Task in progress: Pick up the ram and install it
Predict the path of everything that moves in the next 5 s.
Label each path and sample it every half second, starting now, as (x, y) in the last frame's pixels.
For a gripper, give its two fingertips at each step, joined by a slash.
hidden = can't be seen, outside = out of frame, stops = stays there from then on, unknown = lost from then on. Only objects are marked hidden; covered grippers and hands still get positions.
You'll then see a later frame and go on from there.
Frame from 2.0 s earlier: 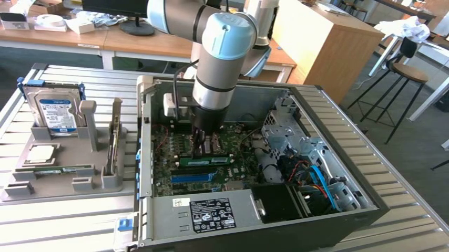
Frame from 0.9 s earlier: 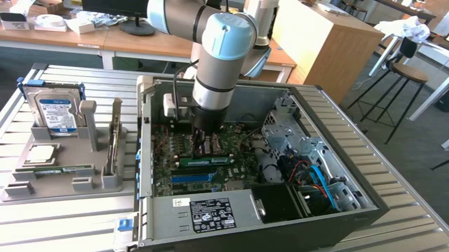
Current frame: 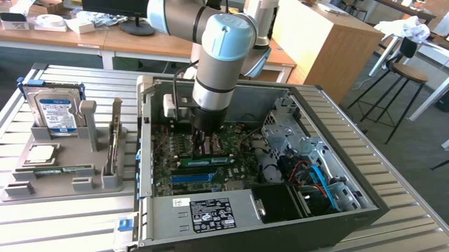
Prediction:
gripper: (195, 159)/(195, 160) (195, 159)/(195, 160) (195, 160)/(195, 160) (195, 159)/(195, 160) (195, 158)/(195, 158) (196, 156)/(196, 156) (196, 153)/(196, 153) (197, 150)/(197, 150) (198, 147)/(198, 147) (198, 145)/(198, 145) (199, 142)/(199, 142)

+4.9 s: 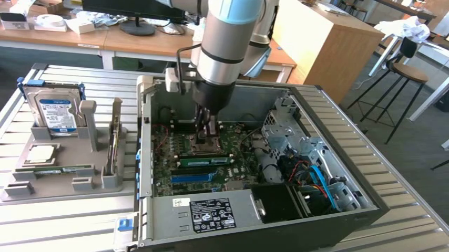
gripper: (199, 143)/(199, 143) (199, 140)/(199, 140) (200, 137)/(200, 137) (201, 134)/(201, 134) (201, 130)/(201, 130) (202, 127)/(202, 127) (203, 124)/(203, 124) (204, 121)/(204, 121) (204, 119)/(204, 119) stops

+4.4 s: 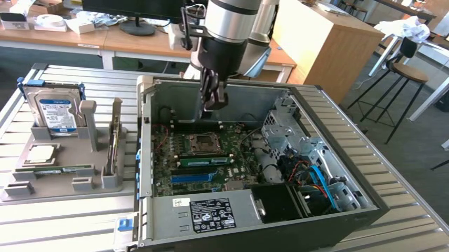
gripper: (204, 117)/(204, 117) (205, 116)/(205, 116) (205, 115)/(205, 115) (205, 115)/(205, 115) (207, 115)/(207, 115) (211, 115)/(211, 115) (215, 115)/(215, 115) (218, 115)/(218, 115) (222, 115)/(222, 115) stops

